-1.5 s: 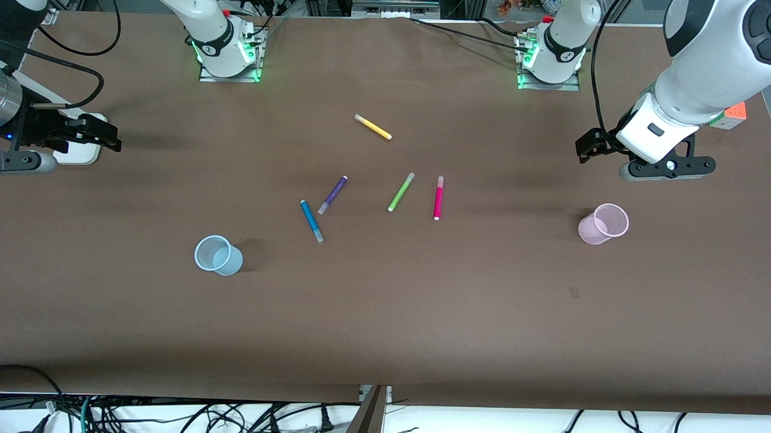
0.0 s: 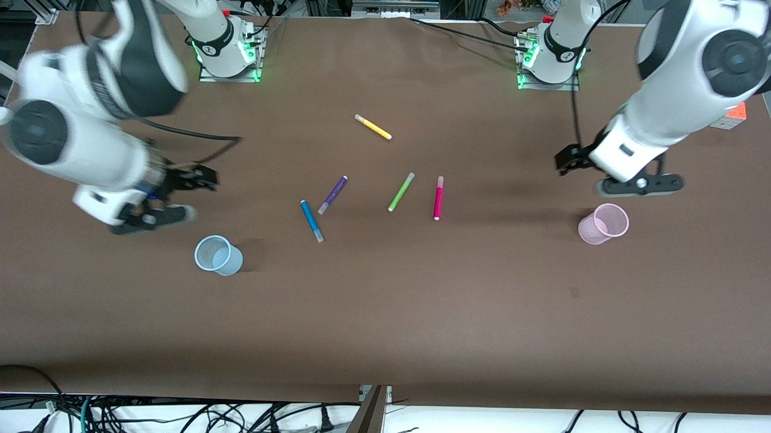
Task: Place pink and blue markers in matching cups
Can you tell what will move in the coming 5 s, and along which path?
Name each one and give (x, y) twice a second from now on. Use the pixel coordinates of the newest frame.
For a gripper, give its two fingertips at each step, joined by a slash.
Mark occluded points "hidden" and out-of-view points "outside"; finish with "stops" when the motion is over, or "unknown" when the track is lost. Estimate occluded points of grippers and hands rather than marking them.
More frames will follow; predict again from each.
blue marker: (311, 221) (311, 221) (311, 221) (311, 221) hidden hidden hidden hidden hidden hidden (220, 254)
pink marker: (438, 198) (438, 198) hidden hidden (438, 198) (445, 202) (482, 203) (531, 200) (560, 211) (590, 223) (607, 227)
robot's left gripper: (562, 171)/(605, 169) (474, 205)/(510, 198) (432, 204)/(465, 199) (422, 204)/(452, 200) (424, 195)/(453, 192) (433, 196)/(441, 196) (462, 200)/(468, 199) (538, 197)/(545, 198) (605, 225)/(610, 230) (610, 232)/(614, 238) (603, 221)/(605, 227)
robot's right gripper: (168, 197)/(211, 188) (246, 227)/(281, 215) (279, 239)/(311, 226) (291, 241)/(321, 230) (298, 243)/(326, 232) (311, 239)/(319, 236) (289, 252)/(295, 249) (250, 253)/(255, 248) (226, 255)/(228, 249) stops

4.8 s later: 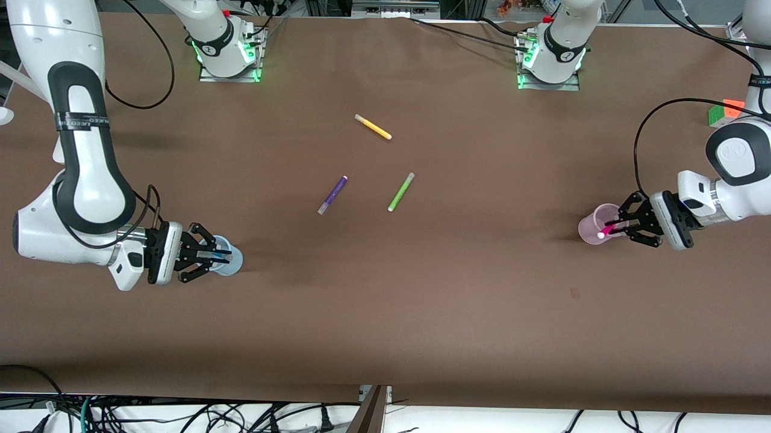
robot's left gripper: (608, 226)/(611, 232) (598, 215)/(600, 221) (604, 219)/(609, 230) (631, 201)/(645, 233) (645, 173)/(677, 194) (602, 173)/(641, 174) (578, 169)/(621, 167) (569, 167)/(612, 166) (580, 162)/(627, 159) (610, 156)/(658, 156) (602, 153)/(648, 154)
robot's right gripper: (228, 260)/(229, 254) (214, 266)/(222, 242) (171, 250)/(194, 224) (123, 209)/(161, 199) (85, 175)/(131, 168) (55, 139)/(104, 134) stops

